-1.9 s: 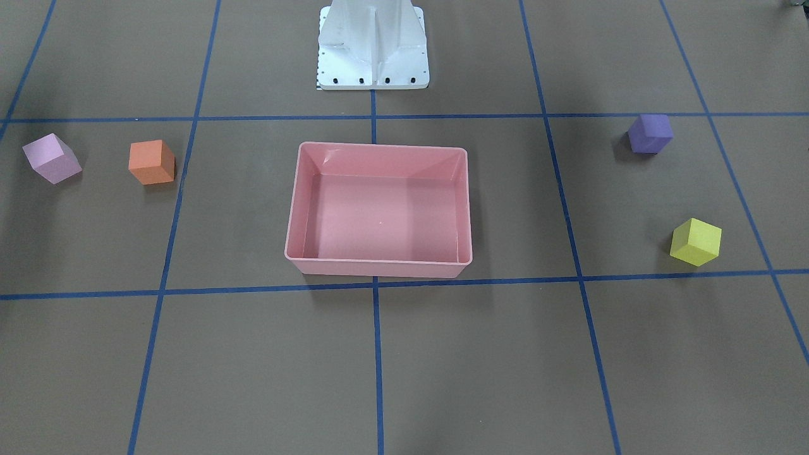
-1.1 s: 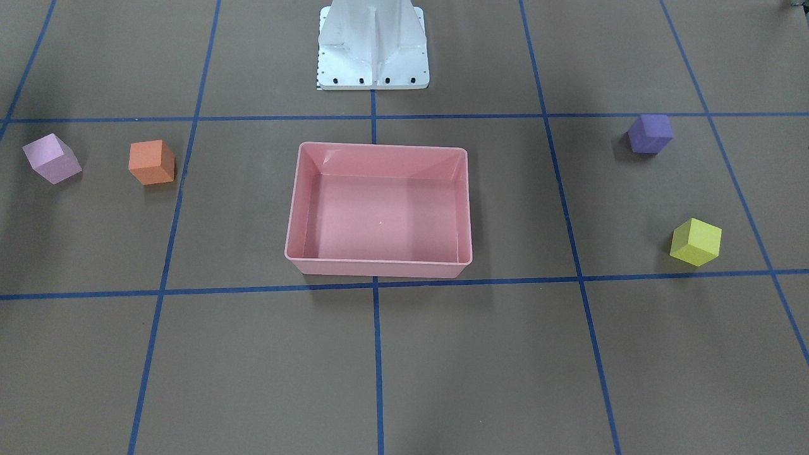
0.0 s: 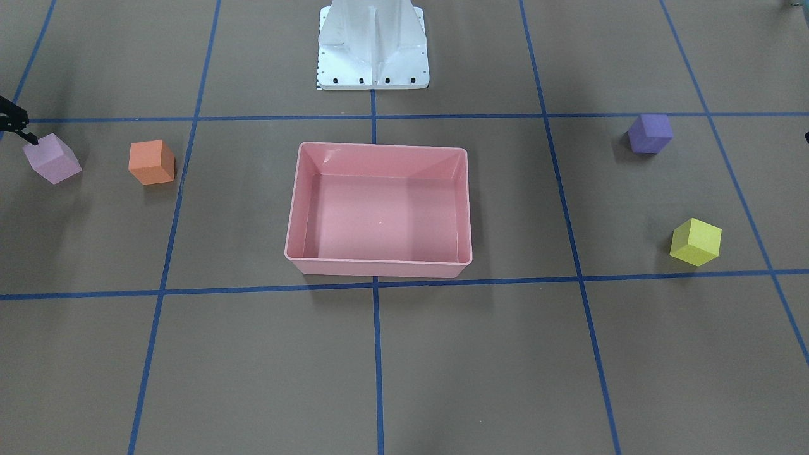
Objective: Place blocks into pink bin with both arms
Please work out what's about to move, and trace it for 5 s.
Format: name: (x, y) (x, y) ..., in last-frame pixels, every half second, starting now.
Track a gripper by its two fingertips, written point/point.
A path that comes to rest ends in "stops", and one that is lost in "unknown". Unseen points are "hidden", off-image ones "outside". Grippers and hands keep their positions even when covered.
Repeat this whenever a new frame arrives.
light pink block: (52, 158) (52, 158) (53, 159) (61, 167) (69, 176) (111, 179) (206, 175) (301, 171) (317, 177) (327, 183) (338, 193)
robot's left gripper: outside/(808, 141) outside/(808, 141) outside/(808, 139) outside/(808, 138) outside/(808, 141) (804, 151)/(760, 155) (745, 143)/(707, 147) (706, 137)/(670, 142) (699, 126)/(664, 131) (682, 125)/(647, 129) (674, 132)/(637, 135)
robot's right gripper: (36, 143)/outside (59, 145)/(16, 168) (67, 145)/(26, 167) (67, 147)/(33, 165) (74, 153)/(48, 166) (113, 177)/(86, 187) (216, 175)/(190, 182) (317, 164)/(289, 167) (348, 173)/(322, 173) (352, 182)/(326, 181) (351, 188)/(323, 187)

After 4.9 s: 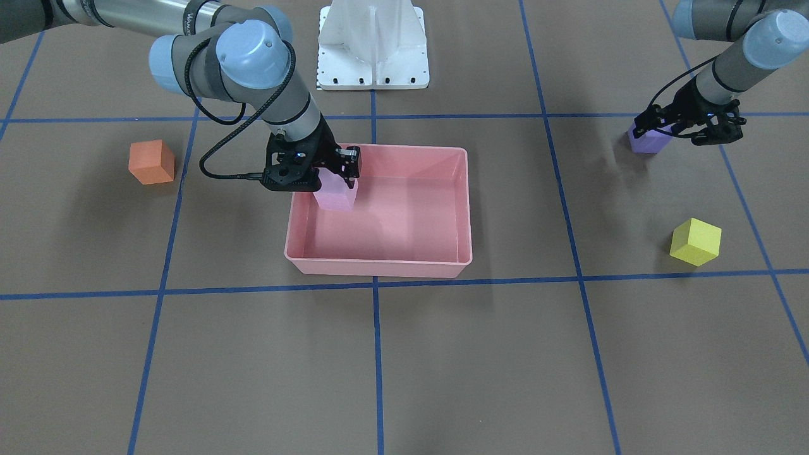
light pink block: (335, 188) (347, 210) (351, 217) stops
orange block: (152, 162) (152, 162) (152, 162) (152, 162) (152, 162) (152, 162) (153, 162) (155, 163) (169, 163) (262, 160) (309, 153)
purple block: (650, 134) (650, 134) (642, 135) (591, 153) (515, 172) (450, 181) (434, 198) (434, 224) (435, 246) stops
robot's left gripper: (674, 131)/(637, 134) (673, 132)/(640, 135) (656, 137)/(635, 138) (607, 157)/(586, 158) (534, 174)/(510, 178) (467, 184)/(442, 190) (443, 186)/(418, 192) (462, 182)/(422, 192) (576, 179)/(532, 178) (686, 217)/(639, 206) (730, 241)/(682, 225)
robot's right gripper: (351, 186)/(324, 185) (359, 183)/(315, 182) (263, 175)/(220, 173) (155, 170)/(111, 169) (146, 162)/(101, 164) (169, 158)/(125, 162) (173, 162)/(130, 166) (170, 162)/(142, 165) (179, 165)/(150, 167) (278, 159)/(247, 159) (337, 149)/(307, 148)

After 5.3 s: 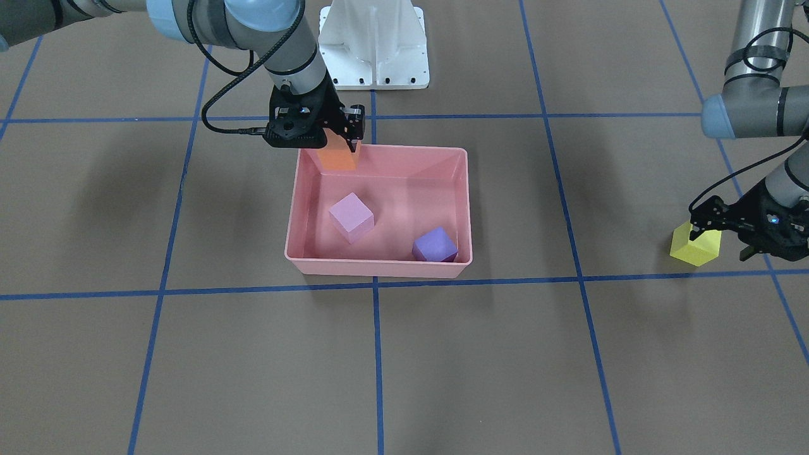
orange block: (338, 149) (343, 165) (349, 182) stops
yellow block: (695, 241) (694, 241) (693, 241) (686, 241) (679, 240) (631, 229) (521, 199) (447, 191) (413, 191) (419, 195) (426, 199)
robot's left gripper: (738, 255)/(691, 236) (737, 262)/(692, 244) (716, 252)/(675, 235) (718, 251)/(677, 235) (706, 253)/(680, 243) (654, 249)/(629, 242) (514, 209)/(494, 207) (436, 173)/(414, 171) (479, 180)/(440, 176) (619, 183)/(581, 173) (732, 168)/(690, 158)
robot's right gripper: (352, 150)/(323, 149) (357, 152)/(328, 151) (366, 151)/(320, 151) (312, 155)/(264, 152) (187, 176)/(139, 170) (55, 183)/(1, 180) outside outside outside outside outside

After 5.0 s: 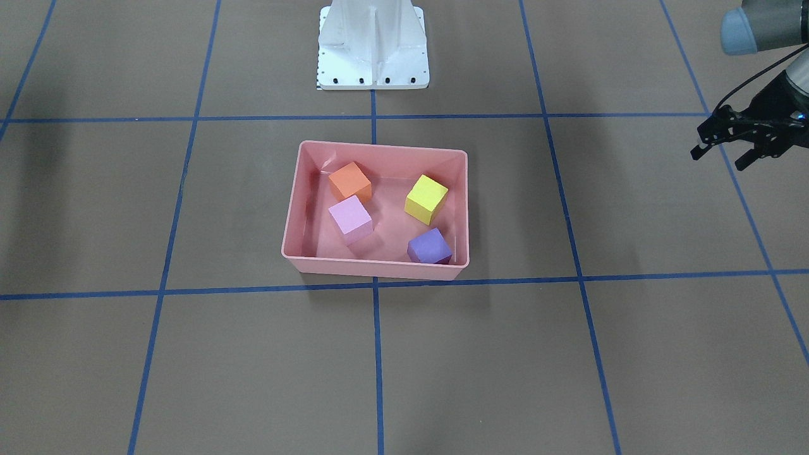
robot's left gripper: (736, 168)/(694, 158) outside/(775, 155) outside/(798, 151) outside/(799, 151) outside/(802, 155) outside/(806, 154) outside stops

